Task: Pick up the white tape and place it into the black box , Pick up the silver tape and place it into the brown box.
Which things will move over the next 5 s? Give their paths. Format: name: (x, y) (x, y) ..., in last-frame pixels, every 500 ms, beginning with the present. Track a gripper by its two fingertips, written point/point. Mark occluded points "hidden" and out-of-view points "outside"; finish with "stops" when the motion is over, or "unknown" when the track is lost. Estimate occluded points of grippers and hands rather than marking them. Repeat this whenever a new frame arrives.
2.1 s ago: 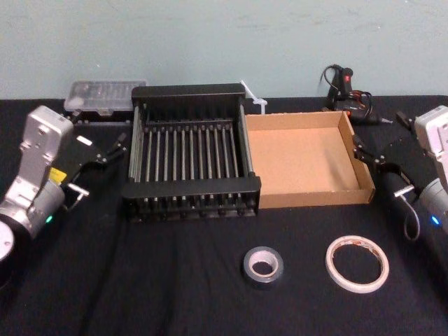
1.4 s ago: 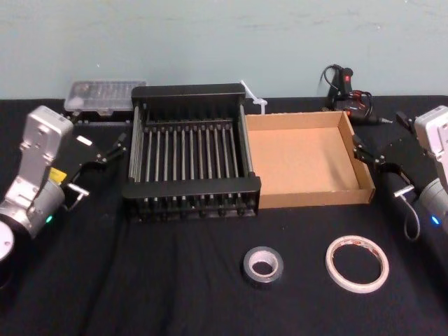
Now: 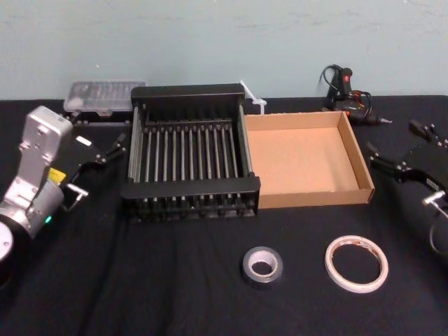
right gripper: (368, 145)/(411, 125) (373, 192)/(412, 167) (360, 224)/(393, 199) (349, 242)/(378, 218) (344, 248)/(374, 220) (341, 251)/(371, 223) (340, 251)/(371, 223) (340, 251)/(371, 223) (347, 246)/(367, 229) (356, 241)/(365, 232) (359, 239)/(363, 234)

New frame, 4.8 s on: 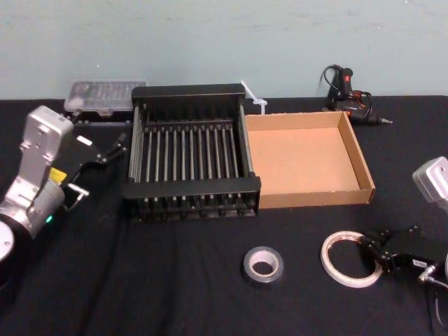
white tape roll: (351, 259) (349, 250) (338, 213) (319, 177) (282, 148) (242, 141) (215, 134) (207, 138) (169, 161) (166, 176) (166, 176)
right gripper: (359, 239)/(363, 234) (357, 231)/(362, 226) (348, 195)/(354, 189) (330, 158)/(336, 152) (293, 128)/(298, 122) (252, 121)/(258, 115) (225, 114)/(230, 107) (224, 114)/(231, 106) (218, 119)/(234, 101) (214, 131)/(239, 95) (216, 128)/(244, 92)

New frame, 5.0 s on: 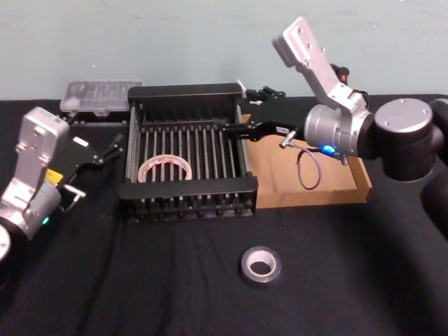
right gripper: (216, 128)/(244, 92) (246, 157)/(274, 123) (277, 186)/(304, 153) (275, 230)/(297, 195) (264, 252)/(283, 213) (259, 256)/(277, 218) (255, 260)/(272, 222) (255, 263)/(272, 225) (255, 262)/(270, 228) (256, 258)/(267, 231) (259, 252)/(265, 237)

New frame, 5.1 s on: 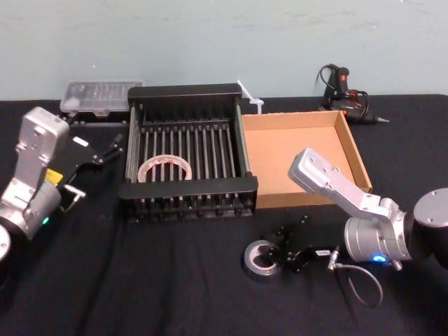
silver tape roll: (263, 260) (264, 258) (280, 224) (299, 181) (310, 158) (310, 166) (310, 172) stops
right gripper: (260, 250)/(265, 238) (261, 246)/(266, 235) (279, 212)/(285, 202) (300, 170)/(308, 162) (312, 146)/(323, 137) (308, 148)/(328, 135) (305, 150)/(332, 133) (306, 149)/(340, 128) (315, 133)/(353, 115) (319, 139)/(360, 120) (323, 145)/(366, 126)

